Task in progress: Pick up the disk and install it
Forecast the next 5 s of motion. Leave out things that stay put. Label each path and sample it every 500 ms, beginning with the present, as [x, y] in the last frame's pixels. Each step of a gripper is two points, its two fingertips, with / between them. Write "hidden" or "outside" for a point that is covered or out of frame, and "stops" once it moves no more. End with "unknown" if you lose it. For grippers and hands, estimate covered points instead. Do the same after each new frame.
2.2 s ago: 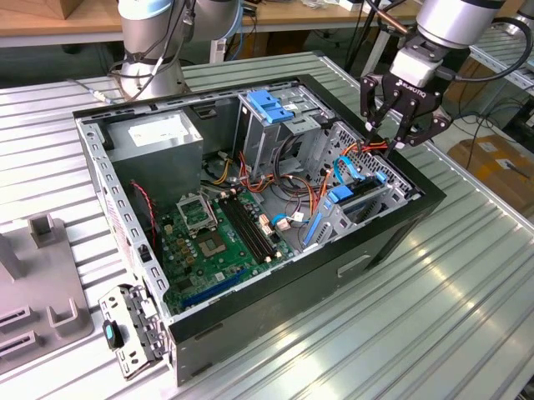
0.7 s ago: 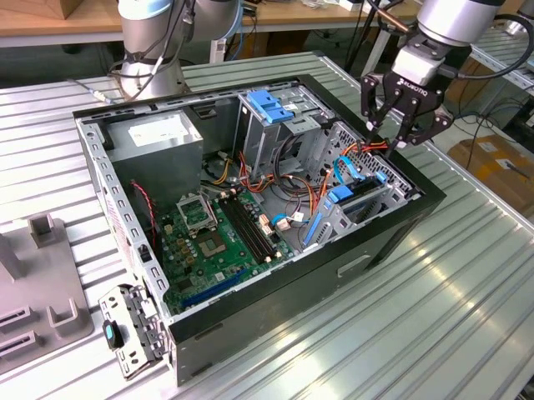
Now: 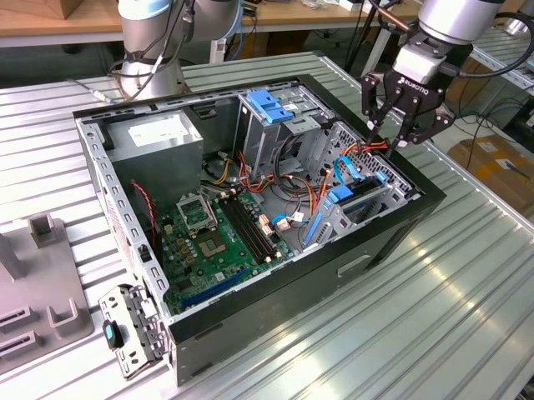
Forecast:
gripper: [372, 141]/[390, 152] [372, 141]/[390, 151] [373, 141]/[391, 151] [375, 140]/[393, 150] [377, 139]/[395, 149] [379, 139]/[397, 149] stops

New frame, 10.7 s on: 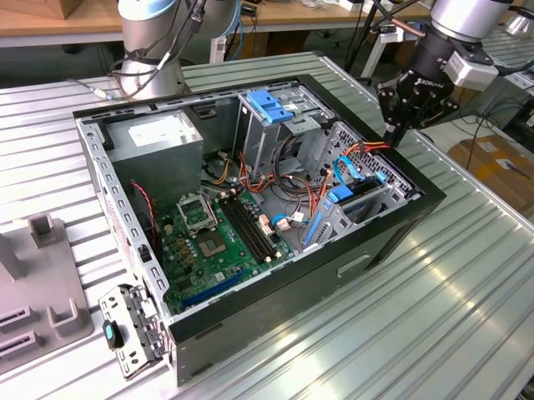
black SATA power cable connector: [391, 144] [392, 141] [389, 142] [383, 144] [381, 145] [379, 147] [377, 148] stops
gripper: [390, 139]/[393, 140] [392, 135]/[396, 136] [391, 136]/[395, 136] [384, 138]/[387, 139] [378, 140]/[382, 141] stops

